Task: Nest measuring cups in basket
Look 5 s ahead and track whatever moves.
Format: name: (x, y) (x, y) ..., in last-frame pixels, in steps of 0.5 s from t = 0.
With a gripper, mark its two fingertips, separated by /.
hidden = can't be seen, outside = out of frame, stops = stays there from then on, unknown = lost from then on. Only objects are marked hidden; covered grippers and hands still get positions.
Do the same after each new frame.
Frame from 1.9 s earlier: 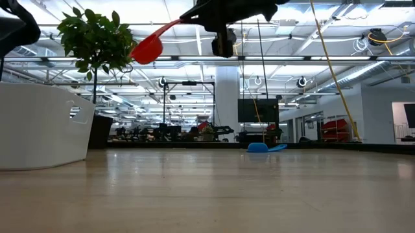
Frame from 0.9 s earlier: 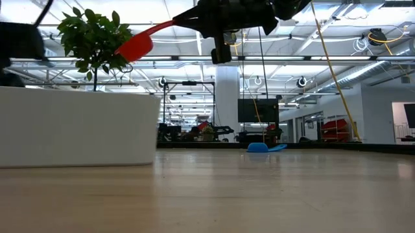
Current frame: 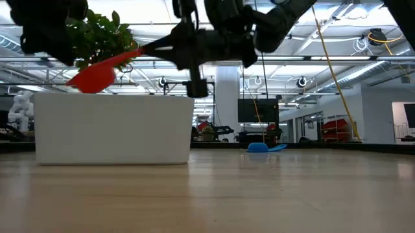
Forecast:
red measuring cup: (102, 73) (109, 83) (115, 94) (115, 107) hidden hidden hidden hidden hidden hidden hidden
robot's left gripper: (71, 68)/(72, 63) (74, 38)/(76, 30) (72, 38)/(73, 29) (72, 38)/(73, 29) (76, 37)/(76, 29) (86, 38)/(87, 30) (134, 33)/(137, 24) (178, 56)/(185, 50) (164, 76)/(171, 73) (162, 75)/(169, 71) (162, 76)/(168, 71)
robot's right gripper: (143, 46)/(143, 47) (141, 65)/(141, 66) (145, 84)/(146, 87) (147, 82)/(154, 98) (166, 65)/(174, 81) (209, 32)/(216, 49) (255, 55)/(261, 66) (269, 76)/(273, 83) (269, 105)/(272, 107) (276, 138)/(284, 143) (276, 146)/(283, 152)

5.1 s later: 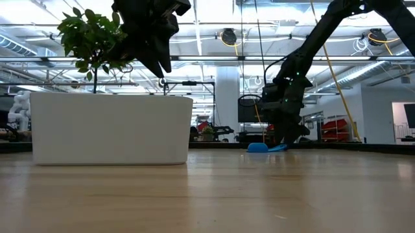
blue measuring cup: (265, 148) (259, 115) (254, 82) (240, 35) (205, 2) hidden hidden hidden hidden hidden hidden
robot's left gripper: (161, 76)/(168, 71) (148, 83)/(154, 79) (151, 88)/(155, 85) (163, 70)/(165, 64) (168, 11)/(169, 3) outside outside outside outside outside outside
robot's right gripper: (275, 146)/(282, 152) (284, 146)/(285, 146) (282, 87)/(282, 87) (272, 30)/(272, 30) (238, 0)/(238, 0) outside outside outside outside outside outside

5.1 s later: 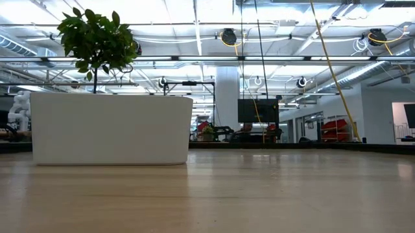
blue measuring cup: hidden hidden hidden hidden hidden hidden hidden (167, 9) (129, 32) (120, 73) (119, 86)
robot's left gripper: outside outside outside outside outside outside outside outside (83, 5)/outside stops
robot's right gripper: outside outside outside outside outside outside outside outside (152, 9)/(152, 9) (144, 52)/(144, 52) (144, 62)/(144, 62)

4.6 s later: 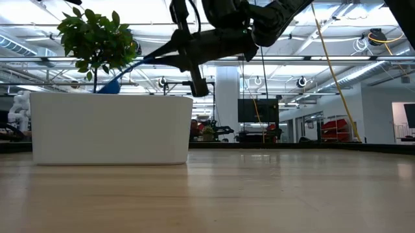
blue measuring cup: (118, 81) (120, 87) (121, 93) (123, 97) (121, 94) (116, 86) (106, 74) (108, 77) (111, 82) (114, 92) (117, 97)
robot's right gripper: (143, 55)/(143, 55) (145, 63)/(145, 63) (148, 70)/(150, 75) (152, 80)/(154, 84) (151, 79)/(151, 79) (146, 66)/(146, 66) (140, 48)/(140, 48) (138, 51)/(138, 51) (140, 57)/(140, 58) (144, 68)/(148, 76) (144, 68)/(154, 87)

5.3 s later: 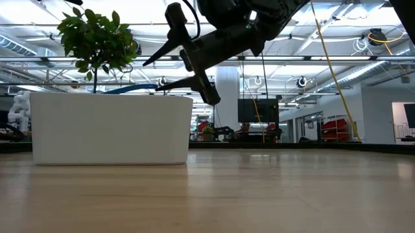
blue measuring cup: (117, 98) hidden hidden hidden hidden hidden hidden hidden (86, 107) hidden hidden
white plastic basket: (112, 129) (112, 129) (112, 129) (112, 129) (112, 129) (106, 129) (101, 129) (78, 126) (32, 117) (1, 110) hidden
robot's left gripper: (84, 5)/outside (86, 6)/outside (96, 14)/(101, 6) (93, 51)/(104, 46) (39, 56)/(64, 55) (39, 90)/(60, 86) (17, 113)/(39, 111) outside outside outside outside
robot's right gripper: (143, 65)/(155, 88) (155, 65)/(166, 87) (178, 58)/(185, 78) (229, 71)/(232, 86) (277, 73)/(281, 84) (299, 63)/(302, 75) (279, 51)/(283, 65) (278, 53)/(283, 67) (276, 60)/(281, 74) stops

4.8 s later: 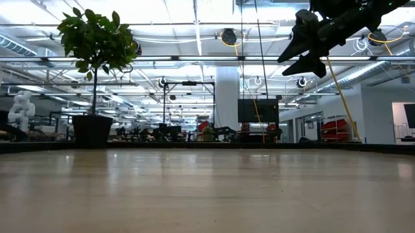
robot's left gripper: outside outside outside outside outside outside (109, 53)/(115, 38) (139, 53)/(144, 45) (131, 50)/(131, 50) (113, 53)/(113, 52) (109, 56)/(109, 56)
robot's right gripper: (276, 62)/(281, 74) (276, 61)/(280, 73) (276, 62)/(280, 73) (276, 62)/(280, 73) (276, 62)/(280, 73) (276, 60)/(279, 72) (267, 42)/(269, 52) (273, 28)/(273, 28) (273, 24)/(273, 24) (277, 18)/(277, 18) (280, 15)/(280, 15)

